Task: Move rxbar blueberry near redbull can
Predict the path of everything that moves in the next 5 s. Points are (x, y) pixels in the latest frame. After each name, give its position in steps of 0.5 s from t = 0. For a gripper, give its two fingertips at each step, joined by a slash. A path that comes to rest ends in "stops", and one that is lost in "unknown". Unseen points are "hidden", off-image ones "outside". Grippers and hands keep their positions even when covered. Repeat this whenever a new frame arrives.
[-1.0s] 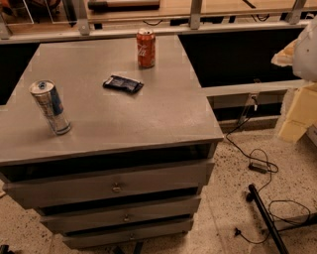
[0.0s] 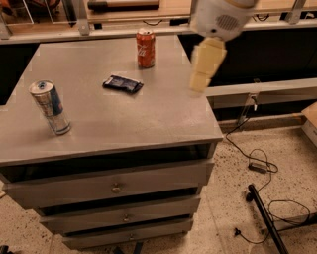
dark blue rxbar snack bar: (123, 84) (123, 84) (123, 84) (123, 84) (123, 84) (123, 84) (123, 84) (123, 86) (125, 89) (129, 89) (125, 79)
robot gripper: (195, 94)/(192, 29) (171, 90)/(172, 29) (147, 86)/(151, 28) (131, 82)/(143, 34) (114, 78)/(134, 40) (102, 79)/(127, 47) (99, 88)/(123, 56) (100, 93)/(119, 68) (111, 91)/(116, 83) (115, 91)/(120, 82) (109, 81)/(115, 72)

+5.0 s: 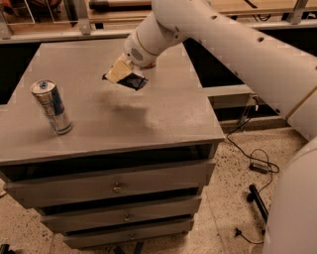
dark blue rxbar snack bar: (125, 79) (109, 76) (106, 76) (111, 95) (110, 106) (106, 110) (100, 116) (97, 118) (95, 117) (95, 120) (94, 120)
robot gripper: (109, 81)/(115, 72) (91, 79)/(97, 70) (89, 79)/(94, 70) (94, 98)/(99, 87) (95, 110)/(99, 98) (90, 115)/(94, 103) (83, 121)/(87, 109) (80, 124)/(84, 111) (78, 122)/(82, 110) (77, 135)/(88, 94) (99, 135)/(110, 81)

